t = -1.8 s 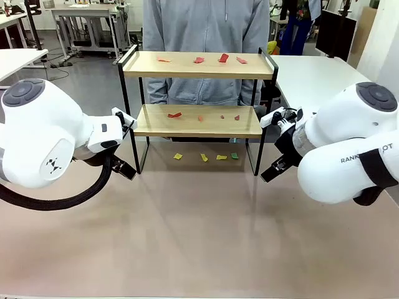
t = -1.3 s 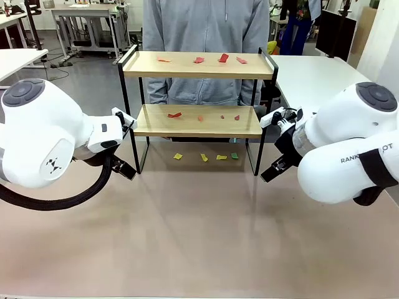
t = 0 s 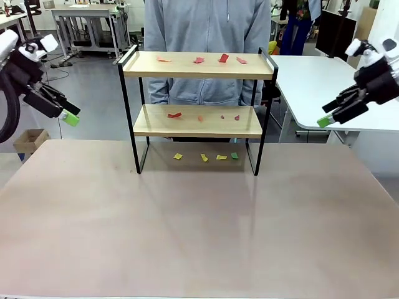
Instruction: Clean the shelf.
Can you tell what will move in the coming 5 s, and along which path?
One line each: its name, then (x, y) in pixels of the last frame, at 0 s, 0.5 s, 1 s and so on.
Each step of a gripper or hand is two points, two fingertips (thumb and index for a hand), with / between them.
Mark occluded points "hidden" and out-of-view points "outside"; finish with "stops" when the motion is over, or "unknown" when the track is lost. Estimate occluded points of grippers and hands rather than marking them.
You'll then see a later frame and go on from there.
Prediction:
robot's left gripper: (77, 123)/(79, 113) (75, 127)/(80, 116) (75, 122)/(79, 112) (75, 107)/(83, 99) (80, 111)/(89, 100) (81, 111)/(89, 96) (82, 112)/(89, 97) (85, 114)/(89, 99) (83, 108)/(88, 93) (80, 105)/(84, 90) (79, 105)/(83, 90)
robot's right gripper: (324, 112)/(318, 124) (325, 114)/(323, 126) (326, 111)/(324, 124) (346, 100)/(349, 108) (347, 102)/(355, 111) (343, 112)/(352, 122) (342, 114)/(351, 125) (336, 116)/(344, 126) (337, 108)/(344, 119) stops

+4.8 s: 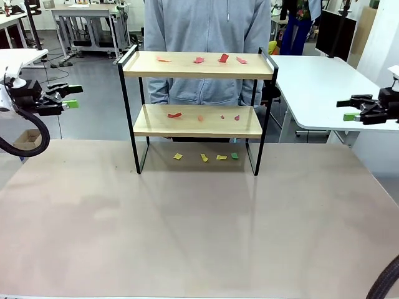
teal microfiber duster: hidden (253, 96) (290, 75) (294, 71) (294, 72) (293, 74) (292, 75) stops
robot's right gripper: (337, 106)/(344, 117) (338, 106)/(345, 117) (338, 106)/(345, 117) (338, 106)/(345, 117) (338, 106)/(345, 117) (361, 87)/(368, 97) (393, 53)/(388, 58) (361, 54)/(347, 58) (368, 55)/(354, 59) (351, 62)/(327, 69) (327, 82)/(301, 87)

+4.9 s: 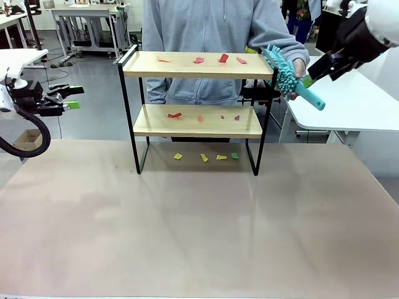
teal microfiber duster: (290, 76) (290, 77) (290, 77) (290, 77) (288, 83) (291, 87) (291, 90) (291, 90) (291, 90) (308, 91) (336, 109)
hand on the right: (298, 77)/(292, 99) (298, 78)/(292, 100) (299, 79)/(292, 101) (299, 79)/(292, 101) (295, 78)/(289, 100) (278, 97)/(277, 112) outside outside outside outside outside
robot's right gripper: (330, 80)/(305, 85) (327, 89)/(301, 94) (322, 101)/(302, 104) (315, 105)/(308, 106) (315, 104)/(311, 105) (318, 106)/(316, 106) (319, 107)/(316, 107) (319, 107)/(316, 107) (319, 107)/(316, 107) (338, 107)/(334, 108) (395, 120)/(391, 121)

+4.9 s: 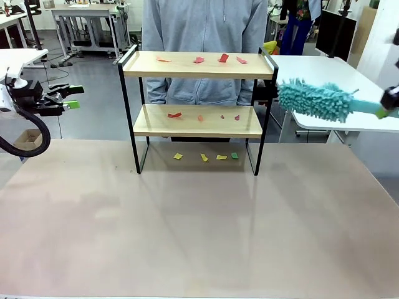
teal microfiber duster: (334, 103) (347, 132) (337, 174) (330, 189) (332, 190) (332, 191) (332, 191) (332, 191) (330, 189) (302, 178) (240, 153)
robot's right gripper: (385, 117)/(382, 118) outside outside outside outside outside outside outside outside (383, 155)/(384, 159) (297, 152)/(295, 154)

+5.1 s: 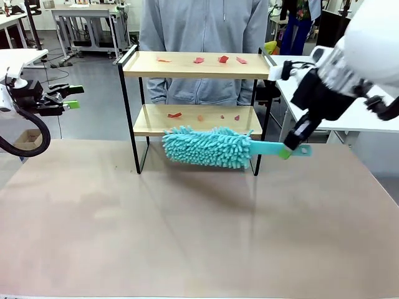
teal microfiber duster: (228, 148) (215, 152) (203, 156) (192, 159) (183, 159) (176, 158) (173, 156) (167, 155) (161, 157) (159, 159) (168, 158)
robot's right gripper: (287, 154)/(285, 156) (280, 158)/(277, 160) (259, 168)/(256, 170) (218, 172)/(213, 173) (202, 179)/(198, 179) (201, 180)/(197, 181) (190, 176)/(185, 176) (177, 177)/(173, 177) (166, 180)/(162, 180) (166, 185)/(161, 185) (170, 185)/(166, 185)

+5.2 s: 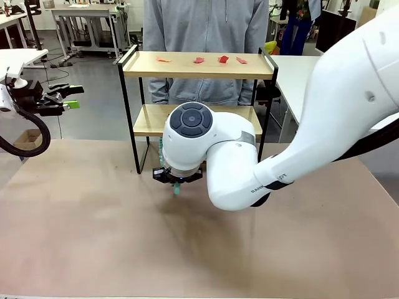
teal microfiber duster: (172, 158) (202, 158) (225, 158) (246, 157) (249, 158) (227, 160) (228, 174) (245, 192) (293, 207) (300, 207) (306, 206)
robot's right gripper: (179, 183)/(174, 183) (207, 187)/(203, 187) (240, 187)/(236, 187) (263, 182)/(259, 182) (261, 186)/(256, 186) (245, 183)/(240, 183) (248, 184)/(244, 185) (307, 207)/(305, 209) (396, 211)/(394, 213) outside outside

